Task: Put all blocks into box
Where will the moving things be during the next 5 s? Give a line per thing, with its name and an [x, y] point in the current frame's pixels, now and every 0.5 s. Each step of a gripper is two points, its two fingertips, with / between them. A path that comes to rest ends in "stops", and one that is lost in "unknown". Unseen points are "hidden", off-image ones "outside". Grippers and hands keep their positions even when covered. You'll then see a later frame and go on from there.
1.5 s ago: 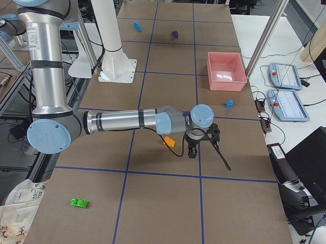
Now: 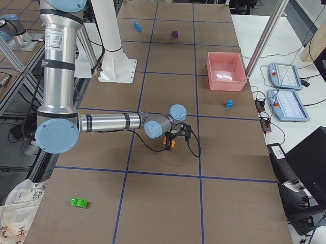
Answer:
orange block: [170, 142] [173, 137] [177, 132] [184, 121] [196, 97] [210, 65] [216, 60] [220, 61] [224, 62] [226, 66] [225, 76]
robot's left gripper: outside/[184, 0] outside/[185, 0] outside [187, 0]/[185, 4] [183, 11]/[179, 14] [179, 16]/[174, 19] [177, 23]/[171, 26] [177, 28]/[171, 31] [177, 29]/[171, 32] [178, 29]/[171, 33] [179, 31]/[173, 35]
robot's right gripper: [169, 136]/[167, 149] [167, 140]/[166, 146] [172, 133]/[172, 138] [186, 112]/[185, 118] [197, 84]/[196, 88] [208, 62]/[207, 66] [219, 59]/[217, 63] [223, 58]/[221, 62] [223, 61]/[222, 65] [225, 63]/[224, 66] [227, 57]/[225, 66]

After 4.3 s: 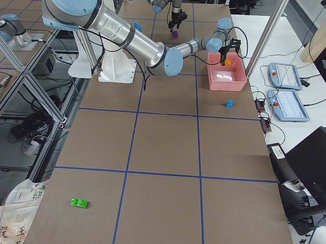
orange block: [226, 62] [225, 72] [225, 76] [225, 76] [225, 76] [225, 76] hidden hidden hidden hidden hidden
purple block: [175, 35] [175, 35] [175, 34] [176, 33] [176, 31] [177, 28] [198, 32] [225, 37] [231, 45] hidden hidden
robot's left gripper: [177, 29]/[171, 32] [179, 31]/[172, 34] [179, 31]/[173, 35] [177, 33]/[174, 35] [176, 32]/[173, 33] [178, 27]/[177, 28] [197, 28]/[197, 29] [226, 35]/[227, 37] [233, 42]/[234, 44] [229, 50]/[230, 52] [227, 52]/[229, 55]
robot's right gripper: [224, 62]/[223, 66] [226, 61]/[225, 67] [228, 56]/[226, 65] [229, 55]/[227, 64] [230, 51]/[228, 61] [230, 52]/[228, 61] [228, 73]/[231, 83] [230, 92]/[235, 101] [229, 102]/[234, 110] [228, 96]/[232, 104] [229, 99]/[232, 108]

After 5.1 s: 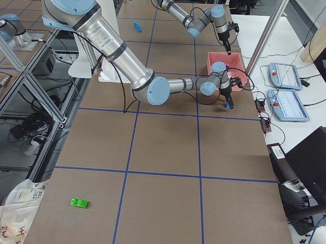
small blue block: [229, 104] [229, 104] [231, 88] [234, 69] hidden hidden hidden hidden hidden hidden hidden
robot's left gripper: [227, 51]/[229, 55] [227, 47]/[230, 53] [226, 42]/[229, 47] [216, 24]/[218, 29] [190, 11]/[189, 17] [172, 7]/[170, 13] [158, 10]/[155, 15] [148, 16]/[144, 21] [142, 20]/[137, 26] [142, 20]/[137, 25] [140, 21]/[134, 25]
robot's right gripper: [228, 100]/[232, 108] [229, 102]/[231, 106] [232, 93]/[234, 96] [235, 66]/[236, 70] [232, 62]/[233, 65] [231, 65]/[232, 70] [231, 52]/[232, 60] [219, 49]/[220, 56] [203, 71]/[204, 78] [194, 83]/[195, 92] [191, 89]/[193, 98]

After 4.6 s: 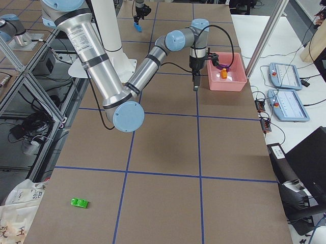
long blue block: [138, 26] [138, 26] [138, 26] [138, 26] [137, 27] [136, 27] [140, 26] [149, 25] [161, 24] [178, 25] [200, 24]
robot's left gripper: [142, 20]/[137, 24] [139, 21]/[134, 26] [138, 22]/[132, 27] [138, 24]/[132, 28] [138, 24]/[133, 29] [136, 26]/[134, 28] [136, 25]/[134, 27] [144, 23]/[143, 24] [163, 26]/[163, 27] [182, 25]/[182, 26] [198, 24]/[199, 25]
robot's right gripper: [193, 84]/[195, 92] [191, 90]/[193, 99] [189, 95]/[191, 104] [184, 101]/[187, 111] [181, 103]/[184, 113] [181, 104]/[184, 114] [175, 112]/[179, 123] [163, 128]/[166, 140] [152, 148]/[155, 165] [129, 168]/[130, 186] [110, 184]/[110, 203]

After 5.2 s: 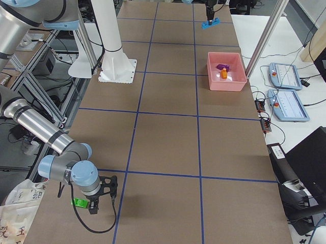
long blue block: [210, 23] [218, 24] [225, 24] [229, 30] [229, 41] [229, 52] [224, 59] [218, 66] stops
green block: [79, 203] [79, 203] [79, 203] [84, 200] [93, 194] [101, 188] [129, 166] [163, 139] [188, 113] [212, 87] [226, 72]
robot's left gripper: [207, 24]/[208, 25] [217, 22]/[219, 24] [224, 25]/[226, 26] [227, 26]/[228, 27] [232, 37]/[234, 38] [229, 49]/[231, 51] [223, 49]/[228, 53] [219, 33]/[224, 38] [211, 18]/[212, 24] [201, 10]/[200, 17] [195, 8]/[194, 15]
robot's right gripper: [100, 189]/[98, 208] [82, 193]/[79, 212] [76, 197]/[72, 216] [79, 202]/[77, 212] [87, 197]/[86, 204] [100, 185]/[99, 192] [130, 161]/[128, 168] [180, 116]/[179, 123] [207, 76]/[207, 80] [224, 71]/[224, 75] [225, 64]/[226, 67]

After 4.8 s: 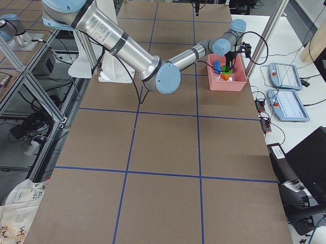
green block: [227, 70] [224, 75] [222, 79] stops
robot's left gripper: [196, 9]/[195, 15] [194, 7]/[193, 14] [194, 6]/[193, 12] outside/[192, 4] outside outside outside outside outside stops
robot's right gripper: [226, 65]/[227, 69] [226, 61]/[227, 67] [229, 56]/[232, 66] [218, 83]/[222, 95] [198, 118]/[203, 132] [188, 137]/[190, 153] [176, 148]/[177, 166] [174, 151]/[174, 169] [173, 152]/[174, 170] [170, 154]/[169, 172] [168, 158]/[166, 177]

